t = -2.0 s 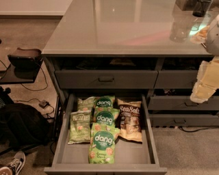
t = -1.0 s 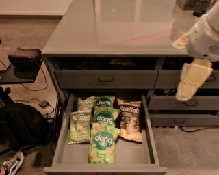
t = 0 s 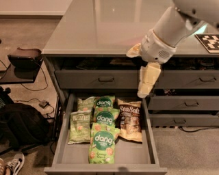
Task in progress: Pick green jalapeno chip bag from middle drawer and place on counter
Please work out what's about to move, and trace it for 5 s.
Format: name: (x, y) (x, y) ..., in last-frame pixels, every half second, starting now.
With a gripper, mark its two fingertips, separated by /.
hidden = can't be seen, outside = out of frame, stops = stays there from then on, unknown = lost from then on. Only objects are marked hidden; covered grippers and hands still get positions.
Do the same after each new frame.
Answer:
robot gripper with yellow fingers: (127, 55)/(141, 96) (130, 63)/(139, 100) (129, 65)/(137, 101) (121, 69)/(128, 103) (102, 75)/(107, 106) (89, 79)/(91, 108) (86, 79)/(88, 109) (73, 87)/(77, 116) (65, 96)/(68, 125) (67, 101)/(69, 128) (68, 104)/(69, 129)

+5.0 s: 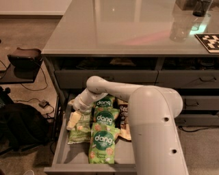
green Kettle jalapeno chip bag: (80, 127) (80, 127) (80, 127) (80, 127) (80, 127) (80, 127) (80, 127) (80, 127) (80, 129) (78, 131) (78, 132)
robot gripper with yellow fingers: (68, 104)/(69, 129) (69, 109)/(65, 134) (70, 112)/(62, 137) (71, 114)/(62, 139) (72, 113)/(66, 140) (72, 113)/(69, 141) (71, 113)/(70, 142) (74, 117)/(70, 143) (75, 120)/(69, 146) (75, 123)/(70, 146) (74, 128)/(72, 143)

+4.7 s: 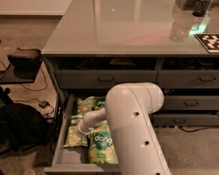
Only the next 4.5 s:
green Kettle jalapeno chip bag: (78, 132) (78, 132) (79, 131) (80, 128) (89, 119) (103, 104) (120, 87) (130, 77) stops
robot gripper with yellow fingers: (75, 124)/(70, 146) (74, 130)/(72, 142) (76, 128)/(73, 138) (79, 124)/(74, 133) (89, 114)/(84, 124) (104, 100)/(98, 110) (120, 82)/(115, 92) (131, 71)/(126, 83) (132, 68)/(128, 82) (131, 68)/(128, 82)

